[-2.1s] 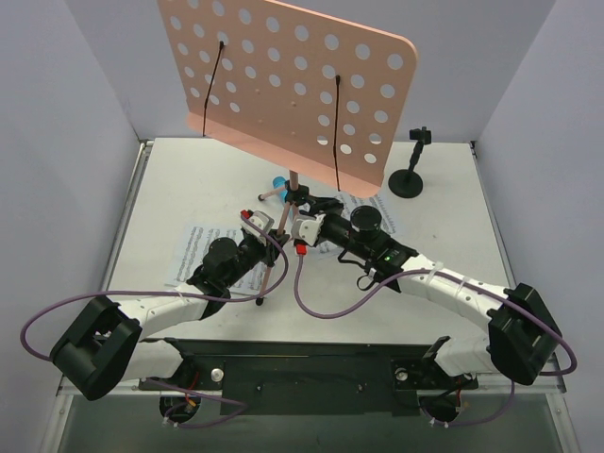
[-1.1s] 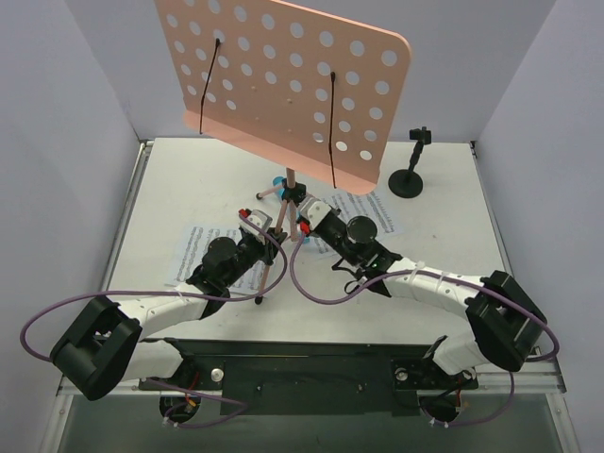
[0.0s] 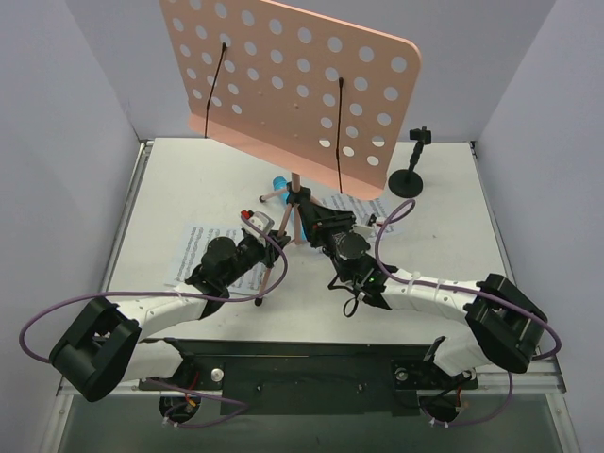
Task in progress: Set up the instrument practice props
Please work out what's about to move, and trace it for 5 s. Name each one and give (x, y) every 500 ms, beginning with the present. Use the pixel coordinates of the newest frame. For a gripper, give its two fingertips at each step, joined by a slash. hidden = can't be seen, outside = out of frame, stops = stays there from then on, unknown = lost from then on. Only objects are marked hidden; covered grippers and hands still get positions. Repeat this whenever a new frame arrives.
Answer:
robot's right gripper: (304, 200)/(303, 203) (335, 199)/(330, 218) (311, 258)/(330, 239) (307, 243)/(312, 223) (304, 220)/(309, 203) (304, 213)/(307, 202) (302, 210)/(305, 201) (302, 204)/(303, 202) (298, 205)/(301, 202) (289, 229)/(292, 228) (296, 251)/(305, 229)

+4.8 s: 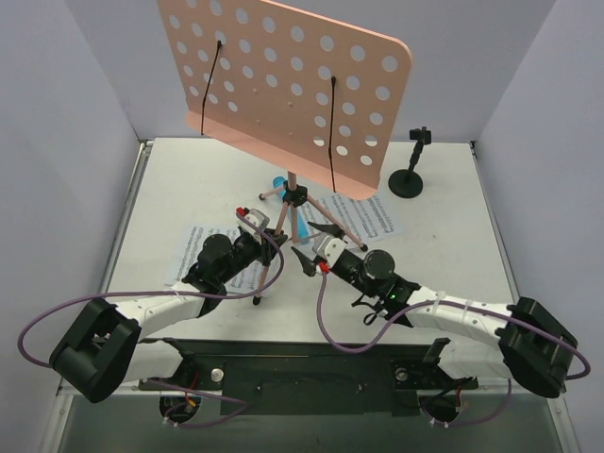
pink music stand: (288, 131) (288, 131) (288, 131) (288, 131) (287, 131) (283, 128) (282, 128) (282, 128) (282, 129) (280, 129) (274, 130)
robot's right gripper: (292, 247)/(305, 228) (296, 237)/(302, 215) (295, 227)/(298, 210) (296, 219)/(300, 204) (296, 211)/(299, 201) (295, 201)/(295, 199) (292, 199)/(295, 198) (304, 200)/(305, 200) (318, 204)/(318, 205) (375, 186)/(390, 196) (333, 183)/(349, 191)

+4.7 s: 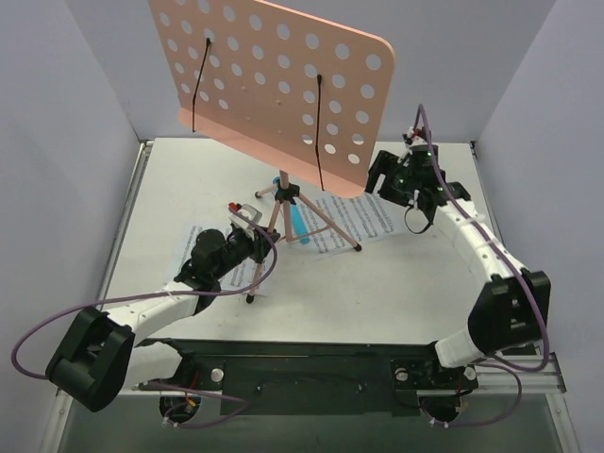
pink music stand: (277, 129) (272, 131) (268, 132) (268, 132) (272, 129) (278, 124) (291, 112) (298, 102) (299, 100) (300, 99) (297, 104)
blue toy microphone: (292, 210) (292, 210) (292, 210) (301, 202) (319, 184) (341, 178) (374, 217) (392, 247) (394, 253) stops
sheet music page: (347, 220) (346, 220) (344, 221) (344, 220) (345, 218) (345, 214) (342, 203) (341, 195) stops
robot's left gripper: (275, 230)/(280, 234) (272, 231)/(277, 235) (269, 234)/(274, 237) (268, 235)/(273, 238) (269, 234)/(274, 237) (277, 228)/(282, 231) (290, 218)/(295, 220) (297, 212)/(302, 213) (298, 211)/(303, 213) (300, 212)/(305, 214) (298, 217)/(302, 219)
robot's right gripper: (358, 184)/(375, 194) (313, 189)/(330, 194) (290, 211)/(307, 212) (285, 213)/(298, 212) (293, 214)/(299, 213) (334, 167)/(340, 168) (373, 224)/(380, 224) (385, 249)/(394, 251) (382, 253)/(397, 257) (381, 227)/(396, 232) (364, 197)/(378, 203)

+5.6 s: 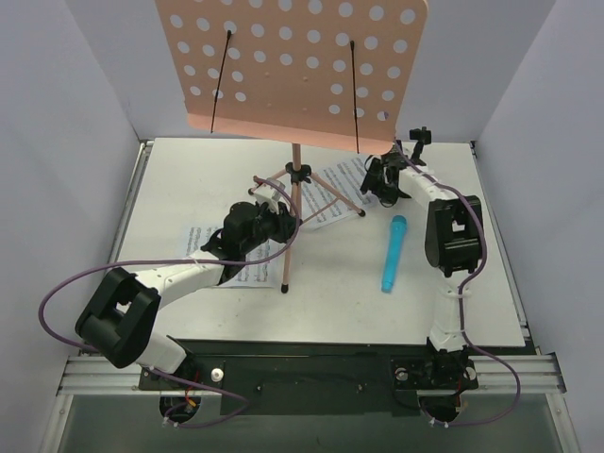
pink music stand: (296, 105) (296, 105) (295, 106) (295, 106) (295, 106) (298, 102) (300, 98) (297, 96) (292, 95) (289, 94) (287, 92)
robot's left gripper: (297, 218)/(302, 220) (297, 218)/(302, 220) (290, 213)/(308, 220) (280, 176)/(301, 189) (288, 150)/(311, 165) (302, 132)/(317, 141) (305, 129)/(313, 133) (304, 127)/(311, 131) (300, 127)/(307, 131) stops
robot's right gripper: (363, 192)/(376, 199) (357, 191)/(364, 194) (353, 194)/(360, 197) (352, 194)/(359, 197) (352, 194)/(358, 197) (351, 195)/(357, 198) (352, 197)/(358, 199) (354, 202)/(360, 204) stops

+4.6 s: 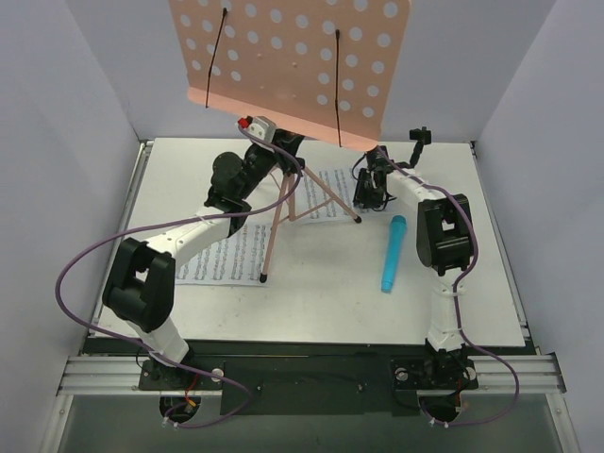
pink music stand: (289, 93) (286, 92) (280, 90) (265, 85) (255, 80) (265, 81) (297, 88) (313, 89) (321, 90) stops
sheet music page: (337, 195) (337, 196) (336, 202) (335, 215) (332, 238) (327, 264) (333, 289) (336, 309) stops
robot's left gripper: (297, 127)/(304, 131) (295, 125)/(302, 130) (290, 119)/(297, 124) (280, 120)/(287, 124) (266, 110)/(274, 115) (273, 108)/(280, 113) (305, 120)/(312, 125) (317, 117)/(324, 122) (323, 118)/(330, 122) (321, 118)/(330, 123) (307, 113)/(332, 130)
robot's right gripper: (354, 205)/(359, 207) (353, 205)/(359, 207) (352, 212)/(358, 214) (355, 225)/(360, 227) (346, 245)/(352, 247) (343, 276)/(349, 278) (354, 288)/(360, 289) (362, 300)/(368, 301) stops

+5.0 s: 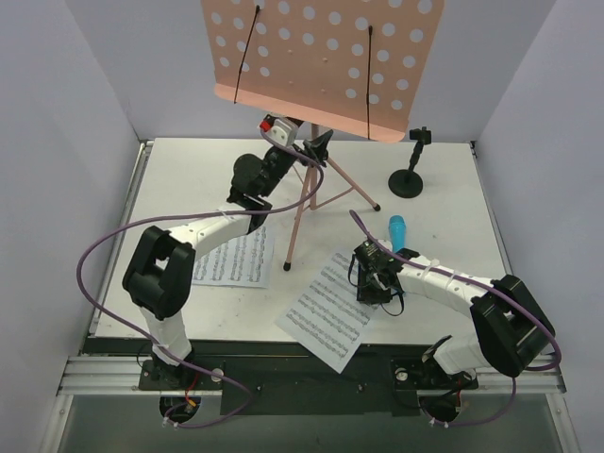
sheet music page: (335, 310) (335, 310) (335, 310) (337, 310) (339, 310) (339, 305) (346, 297) (339, 303) (334, 317) (351, 333) (367, 347)
robot's left gripper: (307, 112)/(333, 130) (268, 173)/(296, 185) (276, 239)/(301, 251) (299, 276)/(321, 293) (311, 288)/(330, 302) (310, 290)/(328, 302) (299, 288)/(322, 301) (286, 250)/(306, 267) (298, 265)/(308, 294) (290, 262)/(298, 297) (317, 289)/(311, 325)
robot's right gripper: (360, 301)/(367, 302) (354, 300)/(361, 301) (337, 305)/(348, 305) (353, 323)/(366, 332) (345, 340)/(356, 350) (351, 345)/(352, 346) (361, 330)/(361, 330) (367, 324)/(367, 324) (369, 339)/(369, 339) (393, 348)/(393, 348) (394, 347)/(394, 347)

